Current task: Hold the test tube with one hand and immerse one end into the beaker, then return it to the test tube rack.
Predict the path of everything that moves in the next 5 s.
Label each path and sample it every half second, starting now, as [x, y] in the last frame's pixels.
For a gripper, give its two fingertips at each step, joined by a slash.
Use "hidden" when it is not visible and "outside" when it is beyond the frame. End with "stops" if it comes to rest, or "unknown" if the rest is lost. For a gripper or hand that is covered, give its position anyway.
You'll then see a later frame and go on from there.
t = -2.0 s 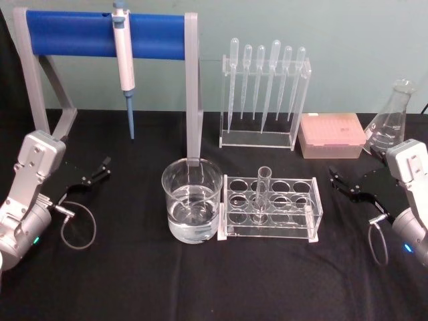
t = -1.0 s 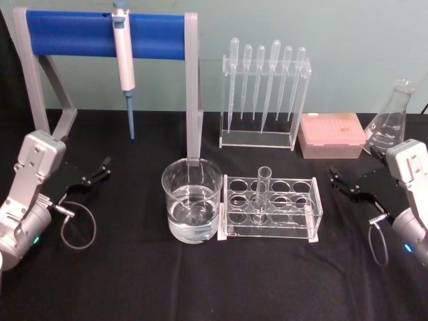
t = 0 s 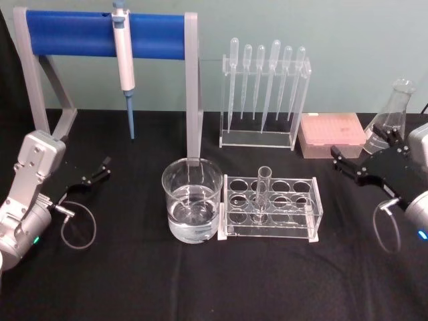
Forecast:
glass test tube: [262, 195] [262, 195] [262, 195] [262, 195] [262, 195] [262, 195] [262, 195] [262, 196] [263, 195] [270, 170] [278, 147]
robot's right gripper: [334, 153]/[374, 130] [325, 188]/[350, 149] [300, 232]/[308, 184] [267, 229]/[275, 183] [258, 218]/[269, 175] [251, 211]/[263, 170] [252, 206]/[261, 174] [256, 197]/[260, 183] [257, 195]/[260, 184] [267, 162]/[271, 152] [275, 137]/[279, 126]

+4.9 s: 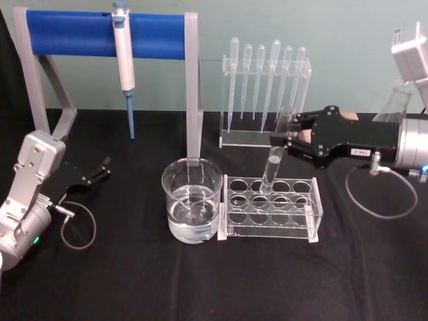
glass test tube: [277, 150] [281, 131] [285, 120] stops
robot's right gripper: [274, 140]/[278, 130] [278, 121]/[282, 111] [283, 109]/[286, 98] stops

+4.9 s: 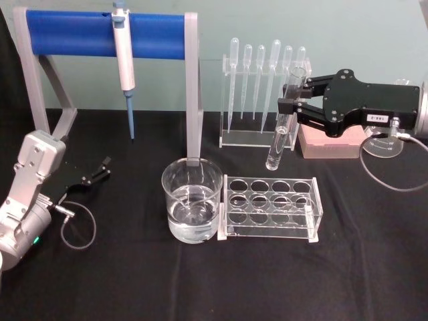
glass test tube: [286, 119] [286, 119] [286, 119] [286, 119] [286, 119] [286, 119] [274, 118] [255, 117] [232, 123] [207, 144] [200, 165]
robot's right gripper: [282, 108]/[286, 98] [282, 108]/[286, 98] [282, 108]/[286, 98] [282, 108]/[286, 98] [282, 108]/[286, 98] [282, 108]/[286, 98] [282, 108]/[286, 98] [269, 100]/[273, 89] [222, 110]/[226, 99] [201, 127]/[204, 117] [194, 162]/[197, 150]

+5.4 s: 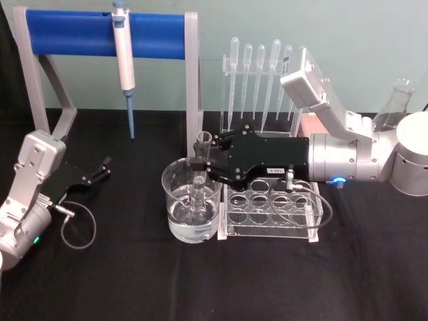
glass test tube: [200, 173] [199, 175] [198, 177] [197, 179] [197, 181] stops
robot's right gripper: [195, 166]/[198, 154] [194, 167]/[197, 156] [191, 169]/[194, 159] [192, 173]/[196, 163] [191, 179]/[195, 169] stops

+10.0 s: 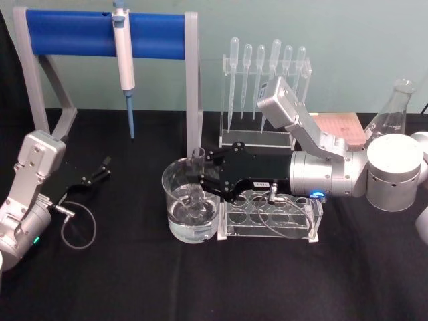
glass test tube: [197, 183] [197, 183] [197, 183] [198, 165] [207, 133] [234, 116] [266, 122] [283, 144] [279, 153] [275, 163] [272, 171]
robot's right gripper: [191, 179]/[195, 169] [191, 179]/[195, 169] [191, 179]/[195, 169] [191, 159]/[195, 148] [201, 125]/[205, 114] [222, 97]/[226, 87] [270, 115]/[274, 104] [281, 134]/[286, 124] [278, 143]/[283, 133] [273, 156]/[278, 146] [268, 164]/[273, 155]

